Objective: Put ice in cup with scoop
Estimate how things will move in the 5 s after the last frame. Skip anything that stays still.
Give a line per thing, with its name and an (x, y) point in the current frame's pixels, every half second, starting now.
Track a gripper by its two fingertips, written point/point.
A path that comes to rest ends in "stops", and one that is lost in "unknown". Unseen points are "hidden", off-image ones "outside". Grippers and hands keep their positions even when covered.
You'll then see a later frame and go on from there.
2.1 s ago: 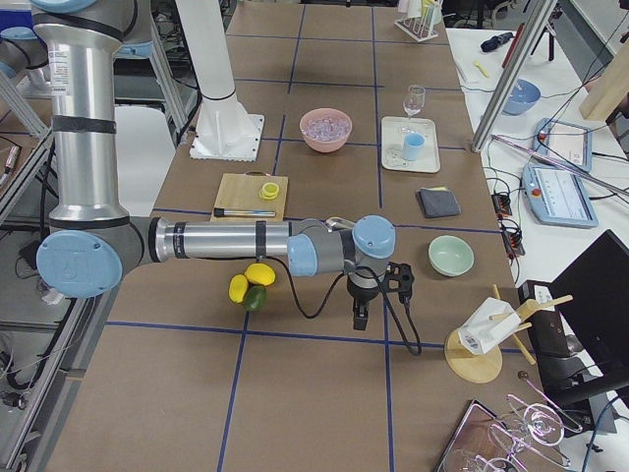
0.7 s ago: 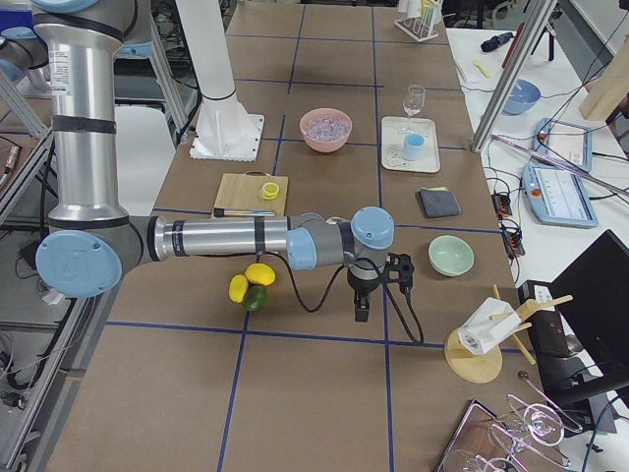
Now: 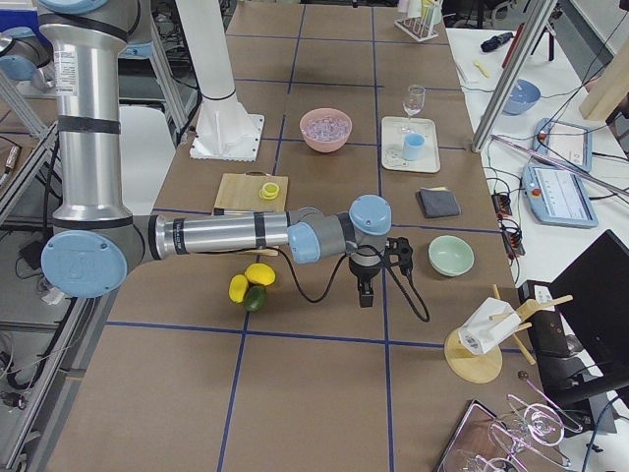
metal ice scoop: hidden hidden (338, 230) (338, 230) (338, 230) (338, 230) (338, 231) (339, 232) (339, 224) (340, 206) (340, 188)
robot's left gripper: (362, 0)/(355, 7) (365, 16)/(354, 21) (373, 26)/(359, 31) (372, 55)/(354, 57) (360, 83)/(340, 83) (350, 95)/(330, 94) (341, 106)/(321, 103) (336, 113)/(316, 109) (336, 114)/(316, 111) (334, 117)/(314, 113) (333, 118)/(313, 115)
robot's right gripper: (360, 272)/(364, 302) (355, 249)/(358, 278) (335, 223)/(334, 249) (320, 210)/(317, 235) (307, 212)/(303, 234) (308, 214)/(303, 234) (306, 218)/(301, 237) (307, 223)/(304, 235) (310, 226)/(308, 230) (310, 206)/(310, 211) (309, 187)/(311, 192)

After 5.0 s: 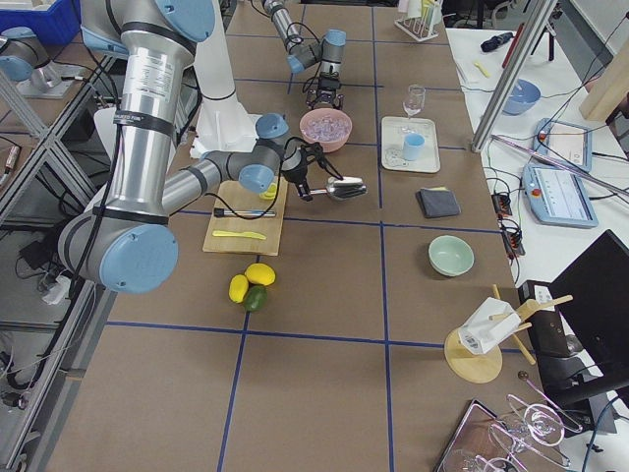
metal ice scoop: (340, 189) (338, 163) (332, 146) (324, 134) (318, 129) stops
robot's right gripper: (309, 188)/(311, 192) (311, 173)/(314, 177) (316, 156)/(321, 159) (307, 140)/(312, 142) (295, 135)/(300, 136) (292, 132)/(297, 133) (292, 127)/(296, 129) (293, 125)/(297, 126) stops

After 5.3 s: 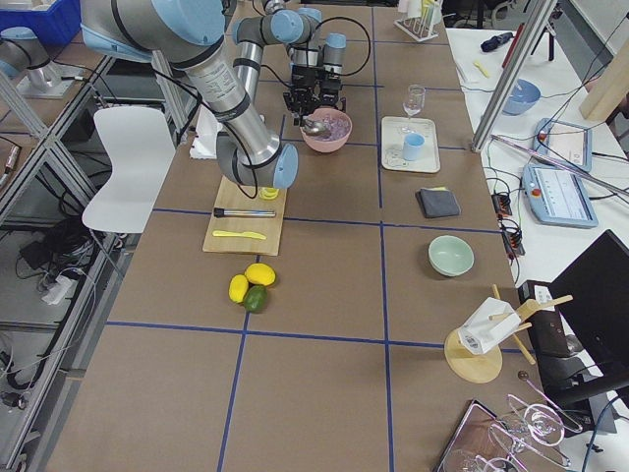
metal ice scoop: (314, 128) (315, 129) (316, 131) (317, 131) (319, 132) (321, 132) (322, 132) (323, 131) (323, 130) (322, 126) (333, 124)
robot's right gripper: (296, 127)/(301, 128) (297, 129)/(302, 130) (297, 134)/(302, 136) (297, 142)/(301, 143) (297, 145)/(302, 147) (299, 147)/(303, 149) (299, 148)/(303, 150) (299, 146)/(303, 149) (298, 147)/(302, 150) (298, 143)/(302, 146) (298, 139)/(302, 142)

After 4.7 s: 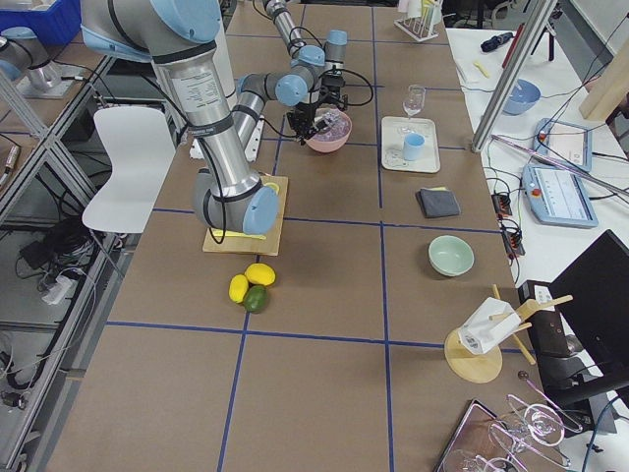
metal ice scoop: (321, 124) (341, 125) (361, 125) (380, 126) (390, 128) (398, 131) (398, 133) (399, 134) (398, 136) (396, 138) (391, 143)
robot's right gripper: (298, 141)/(302, 144) (301, 139)/(305, 142) (319, 143)/(322, 146) (346, 134)/(349, 138) (362, 135)/(365, 138) (370, 138)/(374, 141) (371, 138)/(375, 141) (373, 139)/(377, 142) (375, 138)/(379, 141) (376, 134)/(380, 137) (364, 147)/(368, 150)

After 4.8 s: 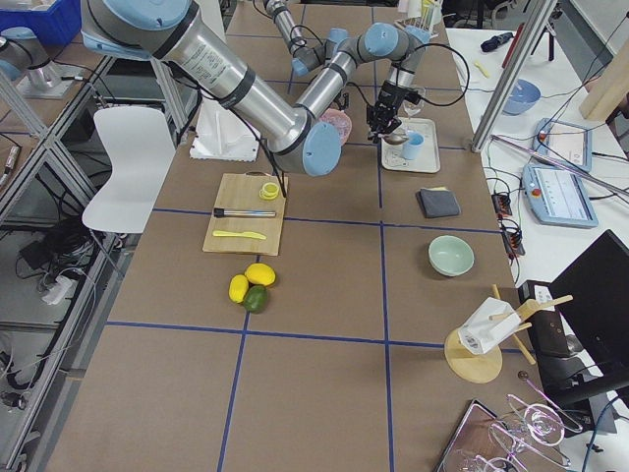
metal ice scoop: (394, 139) (385, 152) (373, 194) (362, 211) (352, 221) (345, 226) (343, 227) (342, 228) (342, 229) hidden hidden
robot's left gripper: (340, 118)/(319, 116) (345, 111)/(325, 110) (356, 92)/(337, 94) (363, 68)/(347, 73) (364, 52)/(351, 59) (363, 47)/(352, 54) (364, 46)/(352, 53) (365, 44)/(353, 52) (368, 35)/(358, 44) (369, 10)/(363, 19) outside/(363, 4)
robot's right gripper: (370, 140)/(374, 143) (349, 163)/(352, 166) (336, 197)/(337, 201) (322, 229)/(322, 233) (312, 227)/(312, 231) (308, 227)/(308, 231) (306, 228)/(306, 233) (306, 229)/(306, 234) (312, 218)/(310, 234) (336, 218)/(332, 239) (346, 238)/(343, 262)

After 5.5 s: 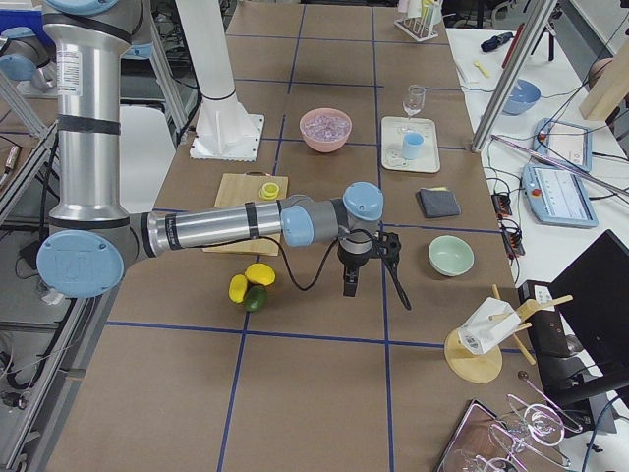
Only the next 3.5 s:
robot's right gripper: (349, 263)/(348, 292) (348, 272)/(348, 302) (349, 273)/(348, 303) (345, 284)/(346, 315) (347, 285)/(350, 317) (353, 281)/(356, 312) stops

